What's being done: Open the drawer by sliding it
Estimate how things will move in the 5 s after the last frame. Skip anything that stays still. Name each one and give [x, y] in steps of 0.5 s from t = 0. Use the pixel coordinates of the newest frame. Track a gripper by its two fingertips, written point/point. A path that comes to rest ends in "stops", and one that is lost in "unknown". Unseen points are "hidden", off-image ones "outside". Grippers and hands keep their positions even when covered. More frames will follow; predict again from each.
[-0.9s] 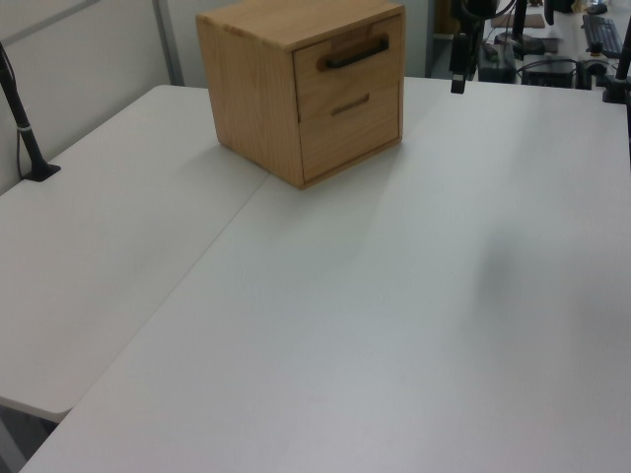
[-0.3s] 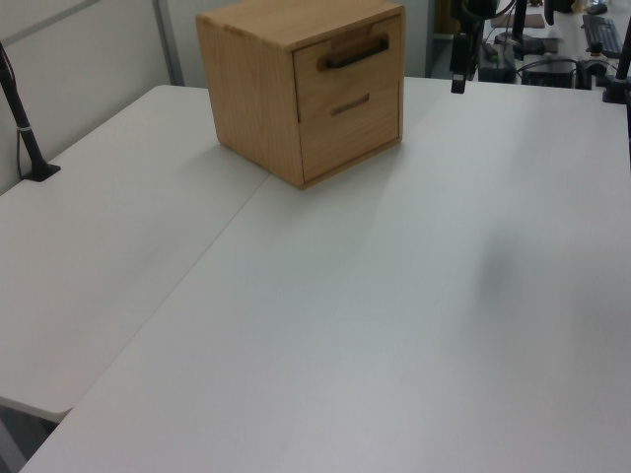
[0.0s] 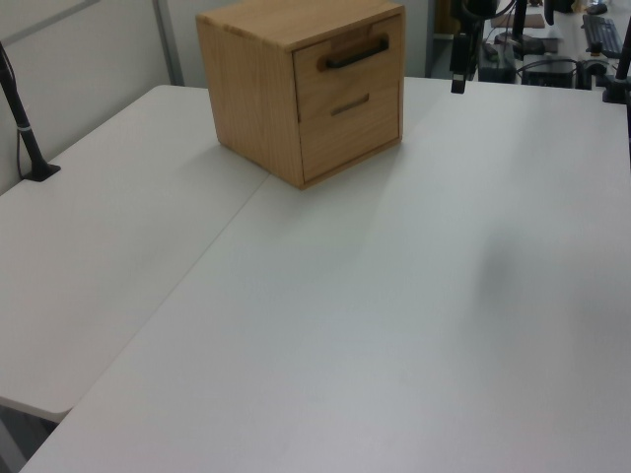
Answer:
wooden drawer with black handle: [319, 60] [319, 60] [319, 60] [319, 60] [319, 60] [319, 60] [319, 60] [319, 60] [321, 61] [333, 66] [348, 71]
gripper: [467, 74]/[458, 93] [469, 72]/[458, 90] [448, 61]/[409, 63] [417, 71]/[376, 56] [401, 58]/[372, 37] [384, 62]/[360, 40] [375, 63]/[361, 51] [370, 61]/[361, 52] [369, 58]/[363, 53] [388, 63]/[381, 59] [409, 69]/[402, 66]

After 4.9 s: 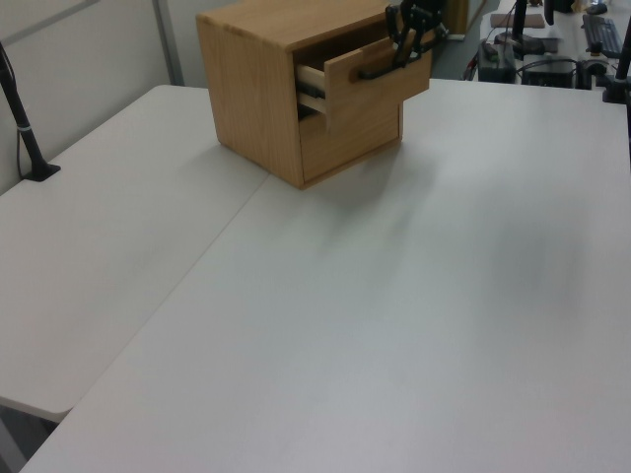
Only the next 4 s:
wooden drawer with black handle: [345, 70] [360, 75] [374, 80] [388, 84] [393, 86] stops
gripper: [403, 67]/[396, 64] [421, 73]/[413, 70] [439, 76]/[431, 74] [462, 78]/[453, 77] [481, 72]/[440, 71] [491, 49]/[452, 52] [482, 49]/[463, 65] [477, 46]/[466, 62] [474, 51]/[460, 67]

